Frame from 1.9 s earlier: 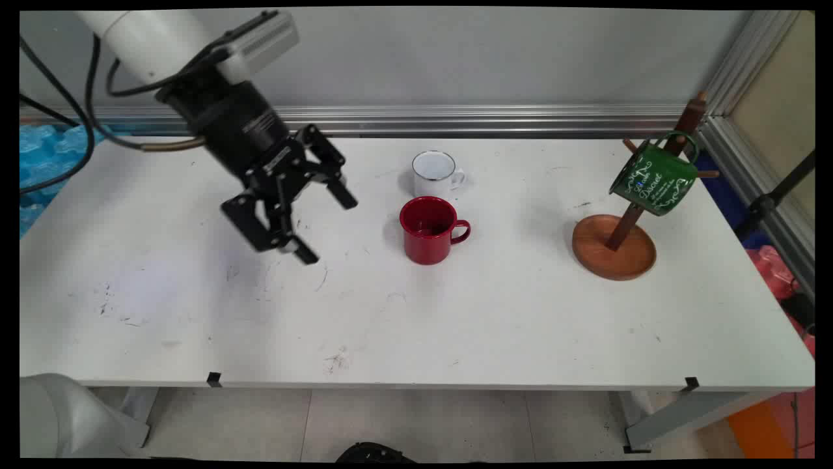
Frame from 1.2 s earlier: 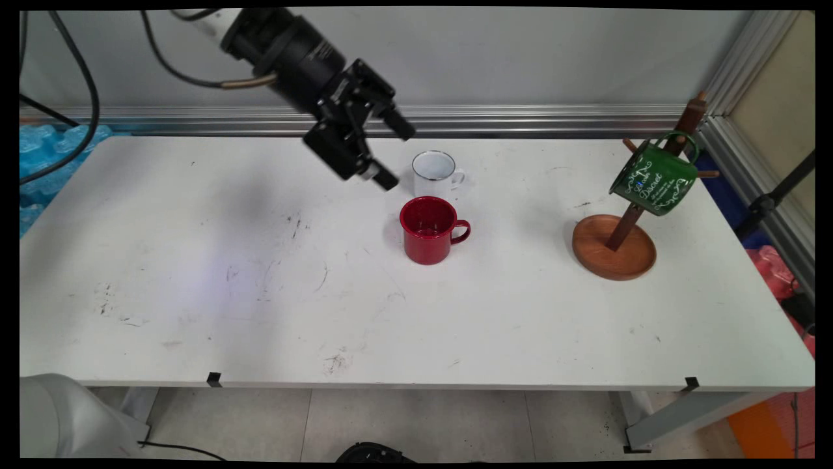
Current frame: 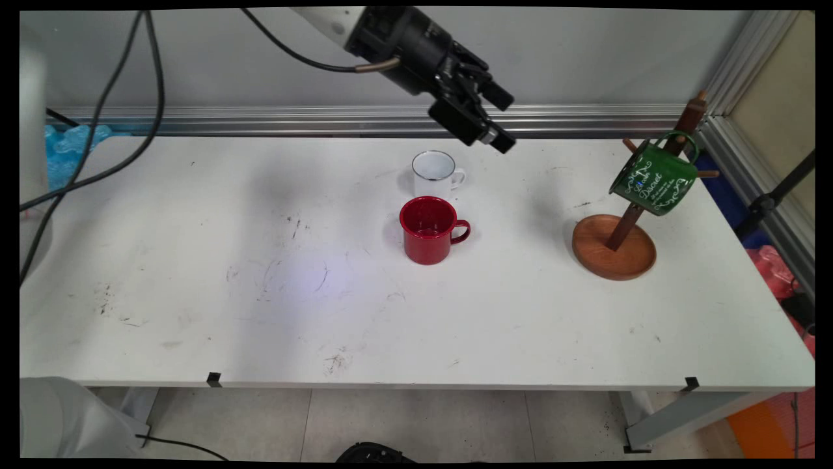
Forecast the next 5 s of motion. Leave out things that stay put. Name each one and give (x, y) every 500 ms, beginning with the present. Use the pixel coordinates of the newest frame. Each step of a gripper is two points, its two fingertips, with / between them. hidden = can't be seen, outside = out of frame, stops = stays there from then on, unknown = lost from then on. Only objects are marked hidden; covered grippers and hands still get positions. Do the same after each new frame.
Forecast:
green mug with white lettering: (655, 177) (655, 177) (655, 177) (655, 177) (655, 177) (657, 177) (659, 177) (662, 177) (669, 180) (676, 181) (677, 179)
black two-finger gripper: (509, 146)/(509, 104) (543, 153)/(538, 113) (568, 162)/(562, 122) (592, 170)/(585, 132) (613, 178)/(604, 139) (627, 185)/(618, 146) (634, 191)/(628, 154) (644, 194)/(642, 166) (651, 196)/(649, 177) (658, 196)/(655, 184) (660, 195)/(656, 183)

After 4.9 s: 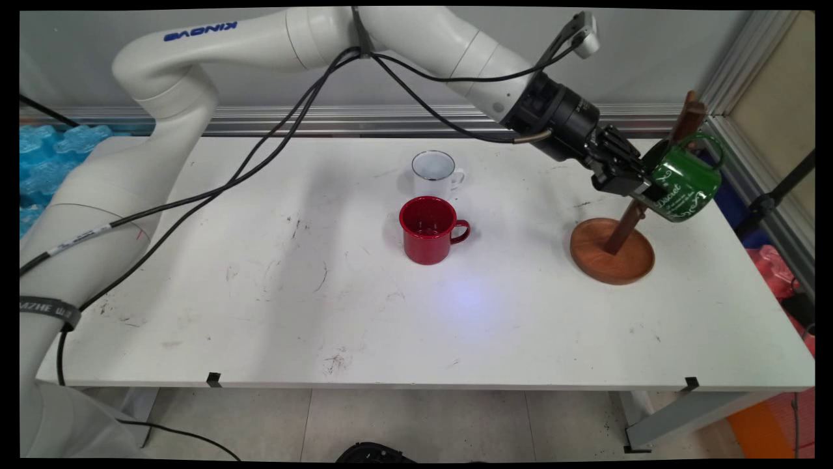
green mug with white lettering: (681, 180) (669, 176) (656, 172) (619, 174) (578, 176) (522, 184) (476, 206) (434, 229) (416, 248) (406, 270) (405, 285)
black two-finger gripper: (664, 195)/(660, 184) (651, 193)/(647, 181) (638, 191)/(634, 179) (601, 192)/(598, 180) (560, 194)/(557, 182) (507, 204)/(506, 192) (461, 225)/(461, 213) (417, 248)/(419, 235) (402, 269)/(406, 256) (392, 290)/(396, 276) (392, 303)/(396, 290)

